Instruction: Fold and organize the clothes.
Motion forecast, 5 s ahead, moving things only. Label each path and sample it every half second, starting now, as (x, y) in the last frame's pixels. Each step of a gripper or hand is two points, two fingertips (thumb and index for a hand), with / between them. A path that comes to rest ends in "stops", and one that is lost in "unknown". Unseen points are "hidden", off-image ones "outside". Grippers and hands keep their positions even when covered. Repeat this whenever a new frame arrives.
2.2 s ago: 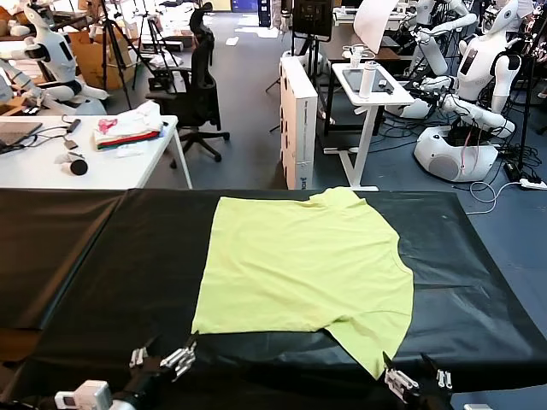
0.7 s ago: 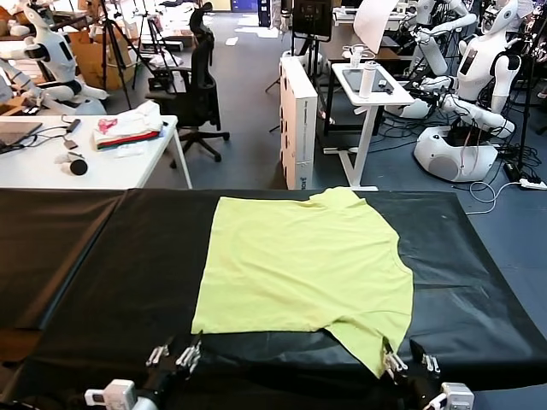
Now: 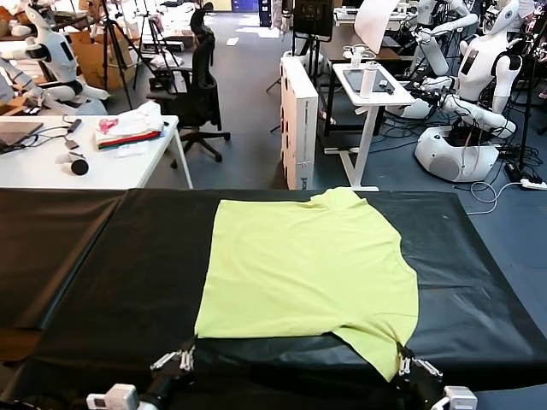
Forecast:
lime green t-shirt: (313, 275) (312, 285) (309, 279) (305, 262) (302, 257) (301, 255) (301, 255) (301, 255) (301, 255) (302, 255) (301, 263)
robot's left gripper: (197, 334)/(200, 334) (178, 340)/(182, 340) (184, 312)/(187, 311) (193, 272)/(196, 271) (189, 263)/(192, 263) (193, 265)/(196, 265) (176, 269)/(207, 266) (187, 294)/(218, 290) (189, 299)/(220, 295) (201, 299)/(215, 297) (191, 301)/(194, 301)
robot's right gripper: (405, 349)/(401, 349) (402, 349)/(399, 349) (392, 294)/(389, 294) (376, 259)/(373, 259) (376, 252)/(373, 252) (380, 248)/(362, 248) (408, 257)/(375, 260) (420, 280)/(387, 284) (418, 290)/(391, 294) (408, 291)/(405, 291) (419, 309)/(415, 309)

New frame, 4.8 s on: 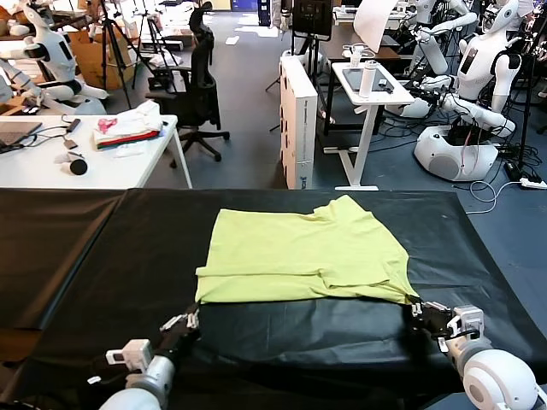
lime green t-shirt: (303, 256) (298, 274) (293, 282) (288, 289) stops
robot's left gripper: (200, 299)/(203, 299) (179, 315)/(182, 315) (167, 331)/(171, 331) (131, 335)/(171, 333) (147, 274)/(180, 266) (178, 247)/(205, 239) (191, 229)/(217, 223) (193, 233)/(219, 228) (195, 239)/(215, 235) (203, 238)/(210, 237) (201, 230)/(205, 229)
robot's right gripper: (416, 299)/(413, 299) (414, 321)/(411, 321) (416, 326)/(390, 331) (425, 274)/(391, 278) (403, 230)/(373, 231) (374, 222)/(346, 223) (374, 227)/(346, 229) (369, 231)/(343, 233) (361, 232)/(344, 233) (353, 235)/(351, 235) (357, 222)/(354, 222)

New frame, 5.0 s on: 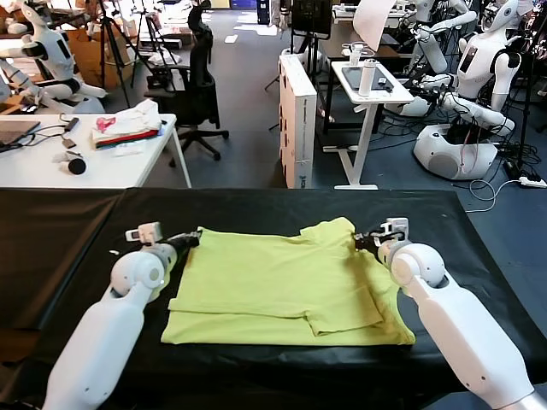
lime green t-shirt: (289, 288) (289, 291) (289, 295) (291, 301) (292, 307) stops
robot's left gripper: (201, 230)/(205, 229) (193, 235)/(197, 234) (190, 255)/(195, 255) (181, 287)/(186, 286) (175, 308)/(180, 308) (172, 324)/(177, 323) (156, 294)/(189, 289) (175, 273)/(205, 267) (184, 276)/(213, 270) (187, 279)/(216, 273) (201, 277)/(204, 276)
robot's right gripper: (357, 222)/(354, 222) (369, 224)/(367, 224) (383, 264)/(380, 265) (387, 282)/(384, 283) (388, 290)/(385, 291) (385, 301)/(378, 302) (408, 269)/(376, 273) (412, 267)/(380, 266) (412, 272)/(381, 269) (403, 273)/(385, 271) (397, 268)/(394, 268)

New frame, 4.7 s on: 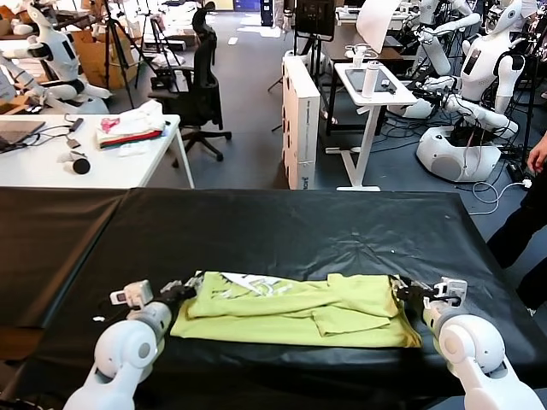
lime green t-shirt: (295, 311) (294, 304) (293, 301) (292, 302) (292, 302) (292, 302) (292, 302) (268, 301) (240, 300) (237, 298) (257, 299)
robot's left gripper: (194, 278)/(212, 274) (196, 275)/(199, 274) (184, 269)/(190, 267) (170, 273)/(197, 266) (177, 297)/(198, 291) (179, 301)/(199, 295) (186, 304)/(206, 297) (189, 297)/(192, 296) (124, 284)/(128, 284) (175, 277)/(179, 277) (265, 289)/(269, 289)
robot's right gripper: (397, 272)/(392, 271) (402, 263)/(399, 263) (400, 255)/(385, 253) (419, 236)/(384, 245) (428, 260)/(392, 272) (425, 262)/(390, 274) (426, 262)/(390, 273) (426, 261)/(390, 271) (424, 258)/(389, 267) (429, 261)/(393, 269) (435, 270)/(398, 275)

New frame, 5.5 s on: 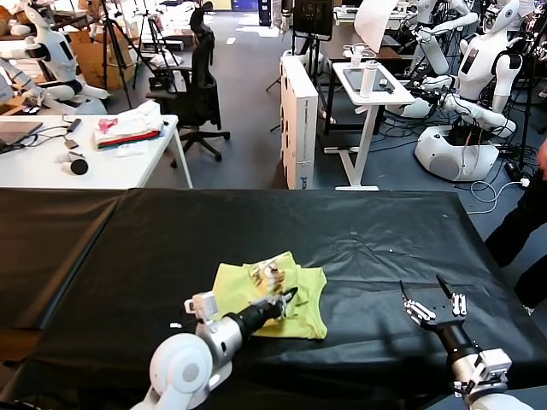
lime green t-shirt: (266, 300) (267, 302) (267, 302) (267, 302) (267, 302) (267, 302) (267, 302) (267, 302) (267, 302) (239, 296) (192, 286)
human hand: (545, 173)/(542, 178) (532, 156)/(523, 160) (534, 162)/(526, 164) stops
robot's left gripper: (297, 288)/(300, 288) (299, 298)/(312, 297) (289, 290)/(316, 287) (229, 265)/(256, 263) (206, 266)/(235, 262) (197, 267)/(225, 263) (191, 268)/(221, 269) (203, 277)/(231, 274) (209, 288)/(235, 282) (221, 283)/(225, 282) (174, 265)/(178, 264)
robot's right gripper: (437, 272)/(400, 277) (435, 272)/(398, 277) (415, 268)/(380, 276) (342, 272)/(313, 290) (316, 263)/(289, 283) (346, 245)/(316, 259) (408, 258)/(374, 265) (419, 264)/(384, 270) stops

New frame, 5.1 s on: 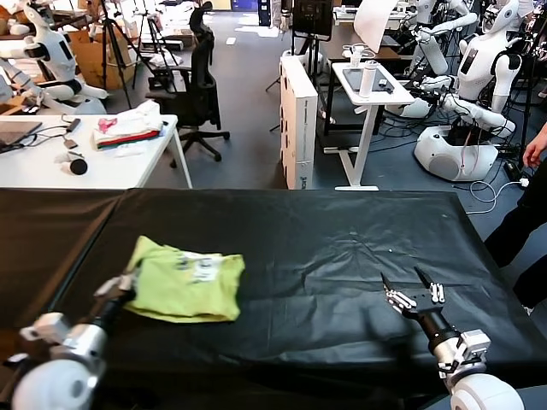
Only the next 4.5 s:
lime green t-shirt: (183, 284) (197, 285) (210, 286) (224, 286) (234, 285) (245, 283) (278, 277) (285, 276) stops
robot's left gripper: (155, 261)/(159, 260) (112, 222)/(117, 221) (255, 271)/(259, 271) (260, 267)/(290, 267) (194, 236)/(228, 235) (183, 240)/(218, 237) (175, 243)/(209, 240) (157, 250)/(193, 248) (137, 300)/(177, 302) (129, 336)/(170, 338)
robot's right gripper: (416, 264)/(382, 269) (413, 269)/(379, 274) (407, 272)/(373, 277) (338, 282)/(309, 288) (286, 284)/(259, 289) (286, 284)/(282, 284) (328, 273)/(325, 273) (380, 242)/(350, 250) (444, 290)/(402, 294) (437, 326)/(397, 332)

